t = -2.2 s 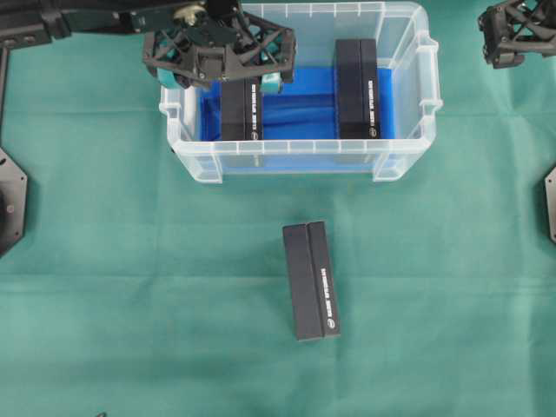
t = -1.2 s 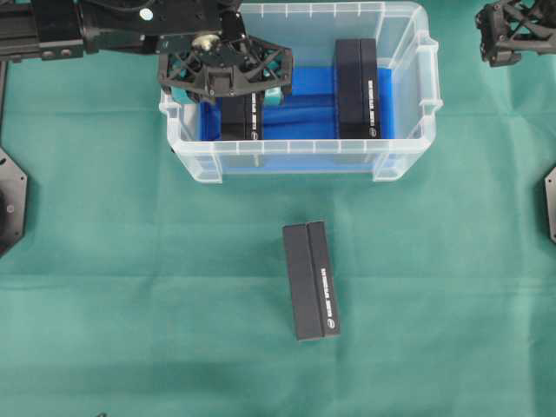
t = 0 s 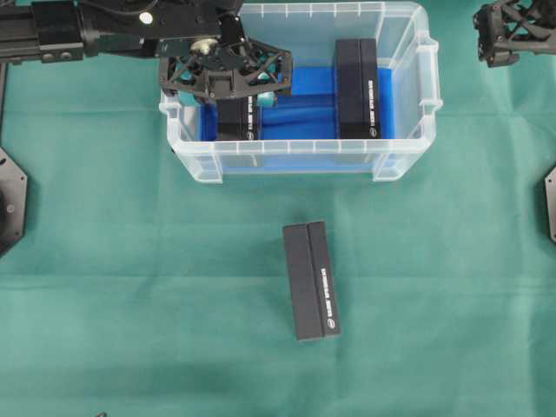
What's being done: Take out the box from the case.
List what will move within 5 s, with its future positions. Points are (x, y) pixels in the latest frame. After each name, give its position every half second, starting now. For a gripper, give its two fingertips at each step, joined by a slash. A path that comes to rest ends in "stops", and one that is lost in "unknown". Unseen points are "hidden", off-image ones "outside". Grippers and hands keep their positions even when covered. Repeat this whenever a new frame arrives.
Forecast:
black box: (239, 101) (235, 101) (241, 89) (235, 67) (221, 47) (219, 46) (217, 46) (216, 47) (209, 109) (201, 204) (197, 231)
robot's left gripper: (225, 97)/(261, 97) (215, 99)/(252, 100) (225, 83)/(265, 84) (211, 48)/(256, 46) (192, 21)/(243, 19) (190, 20)/(240, 18) (189, 20)/(239, 18) (189, 20)/(240, 19) (187, 74)/(237, 76) (173, 190)/(225, 191) (166, 224)/(218, 224)

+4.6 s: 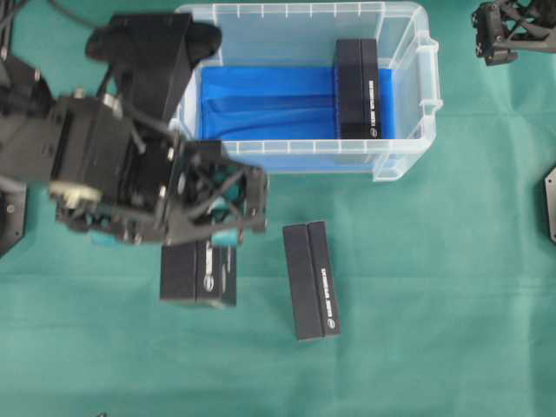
black box: (199, 226) (196, 232) (201, 259) (204, 269) (205, 275) stops
robot's left gripper: (170, 210)/(221, 210) (166, 224)/(218, 224) (185, 254)/(229, 256) (191, 267)/(228, 270) (183, 271)/(227, 273) (177, 276)/(238, 277) (176, 274)/(240, 276) (166, 262)/(239, 261) (147, 257)/(222, 256) (70, 260)/(143, 261) (65, 239)/(138, 238)

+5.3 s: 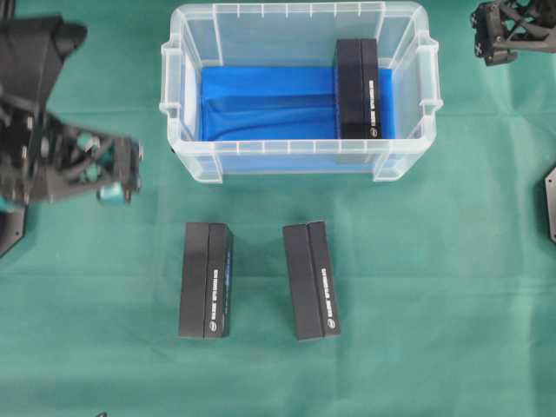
robot's left gripper: (61, 182)/(132, 179) (52, 76)/(121, 73) (53, 54)/(122, 50) (54, 54)/(123, 50) (54, 53)/(123, 50) (55, 52)/(123, 52) stops
robot's right gripper: (476, 42)/(540, 41) (478, 42)/(543, 41) (480, 44)/(545, 42) (441, 55)/(506, 54) (341, 56)/(405, 54) (326, 65)/(391, 64) (327, 63)/(391, 61) (327, 63)/(392, 62) (327, 66)/(391, 66) (326, 75)/(388, 75) (324, 83)/(385, 84)

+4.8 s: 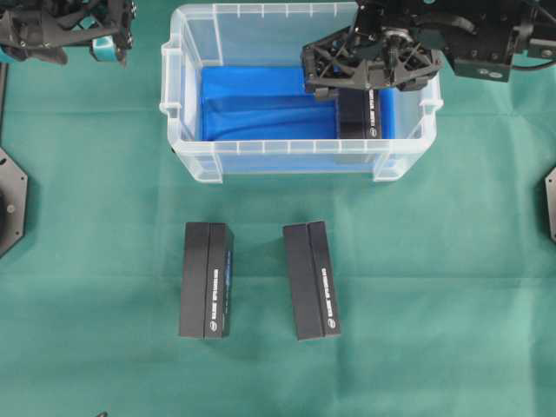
black box: (358, 99) (358, 99) (358, 99) (359, 98) (363, 93) (367, 89) (373, 78) (382, 60) (389, 51) (393, 50) (393, 49)
robot's right gripper: (325, 82)/(386, 83) (328, 83)/(388, 85) (328, 83)/(387, 84) (337, 83)/(378, 84) (337, 83)/(378, 84) (345, 80)/(387, 81) (350, 56)/(396, 58) (358, 34)/(408, 36) (367, 21)/(421, 24) stops

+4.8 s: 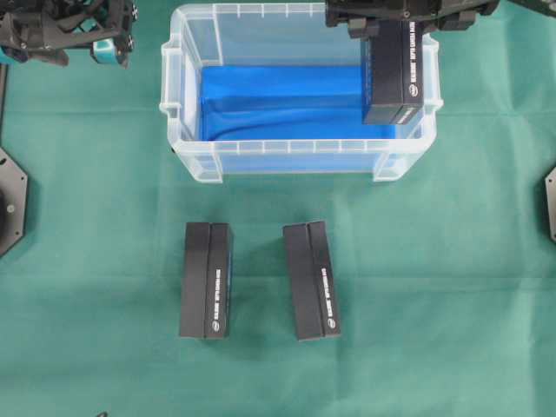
black box: (393, 49) (393, 48) (391, 69) (389, 90) (387, 111) (393, 166) (399, 220) (400, 259) (394, 276) (389, 281) (386, 279)
robot's left gripper: (59, 52)/(127, 53) (59, 52)/(127, 53) (59, 52)/(127, 53) (59, 52)/(127, 53) (52, 55)/(120, 56) (45, 55)/(112, 55) stops
robot's right gripper: (367, 22)/(421, 24) (368, 20)/(421, 23) (368, 20)/(421, 22) (366, 27)/(419, 28) (357, 88)/(411, 87) (366, 179)/(422, 177) (375, 228)/(432, 227) (368, 236)/(421, 235) (369, 254)/(416, 255) (367, 267)/(411, 269) (370, 266)/(413, 267)

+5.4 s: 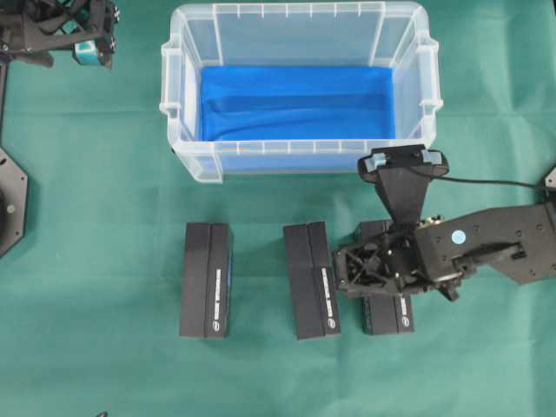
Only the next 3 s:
robot's left gripper: (44, 53)/(111, 54) (44, 52)/(111, 53) (43, 52)/(111, 52) (43, 51)/(111, 52) (35, 57)/(102, 57) stops
robot's right gripper: (359, 264)/(420, 266) (353, 263)/(415, 265) (366, 231)/(439, 235) (393, 234)/(466, 239) (477, 239)/(551, 248) (468, 199)/(541, 204) (480, 123)/(551, 127)

